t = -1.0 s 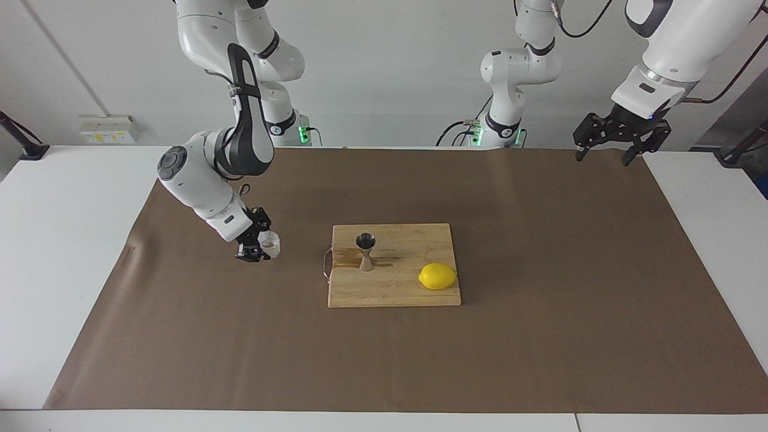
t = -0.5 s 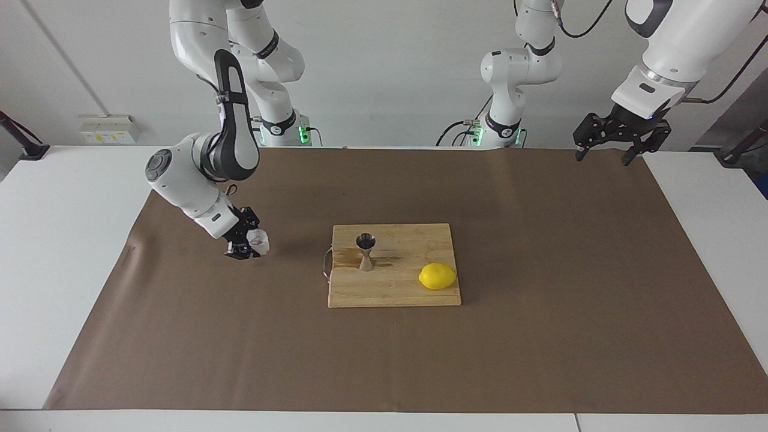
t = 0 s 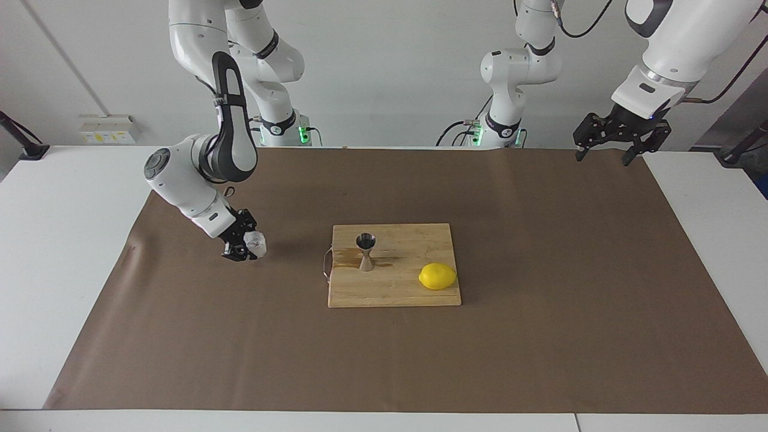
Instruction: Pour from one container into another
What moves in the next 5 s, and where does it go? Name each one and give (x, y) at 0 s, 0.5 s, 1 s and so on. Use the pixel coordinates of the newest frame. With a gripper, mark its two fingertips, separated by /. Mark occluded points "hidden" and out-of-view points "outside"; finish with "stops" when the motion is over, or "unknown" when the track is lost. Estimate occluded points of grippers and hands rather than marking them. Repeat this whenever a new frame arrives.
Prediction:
robot's right gripper: (255, 259)/(259, 244) (252, 262)/(259, 238) (249, 255)/(260, 227) (231, 231)/(254, 205) (215, 211)/(253, 192) (217, 198)/(259, 193) (208, 178)/(248, 183) (204, 169)/(243, 174) (199, 164)/(240, 168) (186, 161)/(226, 167) (187, 160)/(227, 166)

